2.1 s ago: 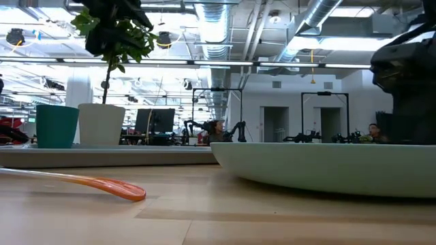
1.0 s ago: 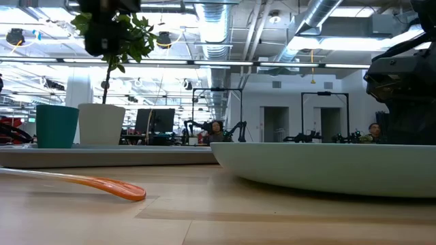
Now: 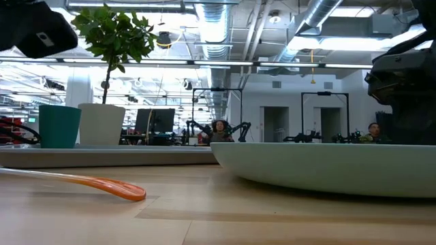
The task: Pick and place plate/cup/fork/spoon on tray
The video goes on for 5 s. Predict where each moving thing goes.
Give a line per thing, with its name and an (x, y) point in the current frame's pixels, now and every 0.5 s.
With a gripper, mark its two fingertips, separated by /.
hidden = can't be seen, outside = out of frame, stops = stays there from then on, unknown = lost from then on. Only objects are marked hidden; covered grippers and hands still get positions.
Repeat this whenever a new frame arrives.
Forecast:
fork with orange and white handle: (63, 181) (63, 181) (65, 178) (68, 174) (70, 166) (68, 133) (111, 126) (154, 119) (184, 125) (196, 136) (196, 142)
robot's left gripper: outside outside outside outside outside (21, 102)/(21, 102) (112, 100)/(112, 100) (159, 101)/(159, 101) (162, 120)/(162, 120) (189, 132)/(189, 132) (190, 137)/(190, 137)
robot's right gripper: (394, 155)/(418, 171) (397, 156)/(420, 172) (399, 156)/(420, 172) (399, 156)/(420, 172) (399, 156)/(419, 172) (400, 157)/(416, 171) (396, 156)/(413, 170) (390, 156)/(411, 171) (380, 155)/(403, 170) stops

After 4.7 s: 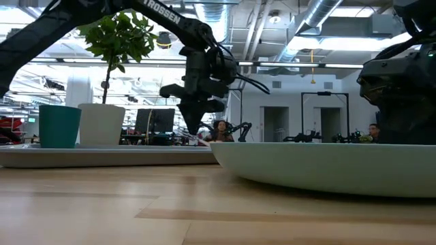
fork with orange and white handle: (198, 139) (196, 144) (196, 145) stops
pale green plate: (354, 168) (354, 168) (346, 168) (337, 167) (330, 167) stops
robot's left gripper: (192, 134)/(192, 134) (191, 138)/(191, 138) (192, 138)/(189, 138) (212, 110)/(209, 109) (208, 23)/(207, 22) outside outside outside stops
robot's right gripper: (381, 155)/(404, 171) (382, 156)/(405, 171) (382, 156)/(404, 171) (375, 146)/(395, 162) (294, 101)/(307, 114) (226, 100)/(237, 107) (216, 135)/(228, 139) (212, 140)/(225, 143) (213, 149)/(226, 152) (217, 151)/(222, 151) (215, 149)/(215, 150)

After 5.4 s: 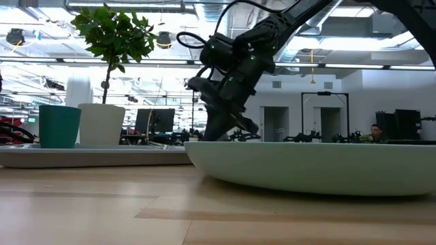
robot's right gripper: (204, 141)/(204, 141) (197, 147)/(197, 147) (201, 150)/(206, 153) (223, 101)/(236, 110) (262, 69)/(273, 78) (285, 60)/(295, 69) (298, 38)/(307, 48) (302, 45)/(311, 54) (302, 45)/(311, 54) (303, 46)/(312, 54) (309, 38)/(315, 47)

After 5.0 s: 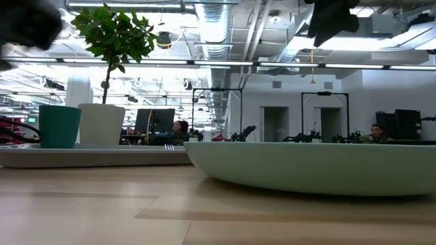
spoon with orange handle: hidden (191, 59) (196, 86) (201, 106) (206, 125) (201, 133) (193, 139) hidden hidden hidden hidden
robot's left gripper: outside (172, 70)/(172, 70) (187, 91)/(187, 91) (205, 99)/(205, 99) (202, 122)/(202, 122) (201, 125)/(201, 125) (190, 137)/(190, 137) (190, 137)/(190, 137) (189, 140)/(189, 140) (188, 141)/(190, 140) (185, 144)/(189, 141)
robot's right gripper: (309, 38)/(315, 47) (324, 7)/(327, 21) (320, 13)/(324, 24) (319, 25)/(325, 33) (321, 29)/(327, 36) stops

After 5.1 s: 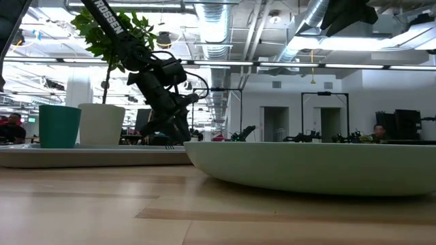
robot's left gripper: (184, 144)/(189, 141) (196, 123)/(204, 116) (200, 77)/(206, 69) (210, 45)/(217, 32) (211, 20)/(219, 3) outside (188, 20)/outside (172, 63)/(182, 41) (172, 128)/(188, 107) (182, 157)/(204, 138) (194, 154)/(196, 153)
robot's right gripper: (321, 29)/(327, 37) (321, 29)/(327, 37) (326, 52)/(333, 59) (321, 72)/(328, 80) (324, 93)/(330, 101) (318, 114)/(325, 121) (310, 132)/(317, 139) (331, 144)/(334, 150) (338, 150)/(340, 155) stops

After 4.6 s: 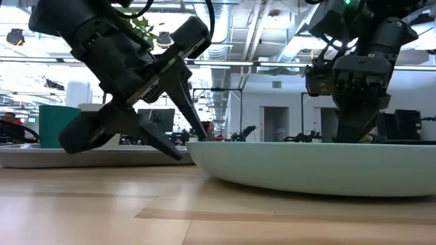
pale green plate: (332, 167) (329, 159) (328, 67) (266, 24) (161, 51) (112, 74) (90, 94) (83, 121) (84, 128) stops
robot's left gripper: (181, 157)/(202, 139) (193, 157)/(194, 156) (210, 139)/(210, 139) (172, 63)/(172, 63) (91, 73)/(91, 73) (47, 67)/(47, 67) (38, 81)/(39, 81) (20, 101)/(23, 100) (19, 101)/(22, 101) (80, 50)/(81, 48) (119, 51)/(117, 31)
robot's right gripper: (339, 149)/(341, 155) (337, 148)/(339, 154) (319, 58)/(320, 74) (328, 2)/(327, 20) (325, 16)/(325, 33) (321, 24)/(323, 39) (313, 35)/(317, 49) (305, 52)/(311, 64) (300, 63)/(308, 75) (300, 77)/(307, 88) (303, 74)/(309, 86)

